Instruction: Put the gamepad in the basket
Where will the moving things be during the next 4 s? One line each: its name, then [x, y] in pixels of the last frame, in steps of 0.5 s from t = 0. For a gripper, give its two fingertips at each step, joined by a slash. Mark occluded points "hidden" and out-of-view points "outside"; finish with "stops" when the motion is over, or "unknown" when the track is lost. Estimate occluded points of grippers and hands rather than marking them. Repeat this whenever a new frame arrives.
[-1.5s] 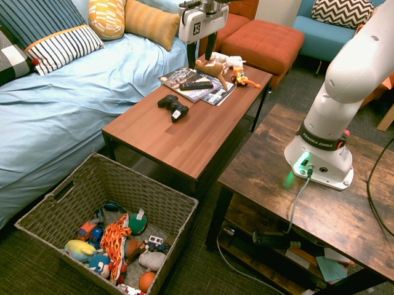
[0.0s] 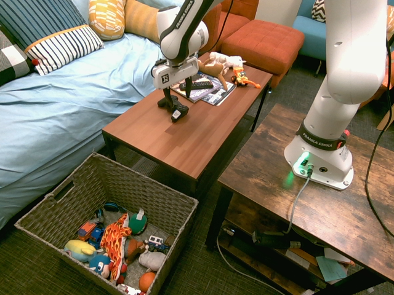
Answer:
black gamepad: [174, 108] [174, 108] [174, 108] [173, 107] [169, 104] [155, 95] [136, 133] [126, 168] [120, 196]
gripper: [187, 97]/[172, 105] [183, 102]/[169, 109] [181, 104]/[166, 110] [178, 106]/[167, 110] [176, 104]/[167, 107] [165, 90]/[155, 95] [139, 120]/[129, 130] [126, 162]/[118, 174] [120, 190]/[111, 202]

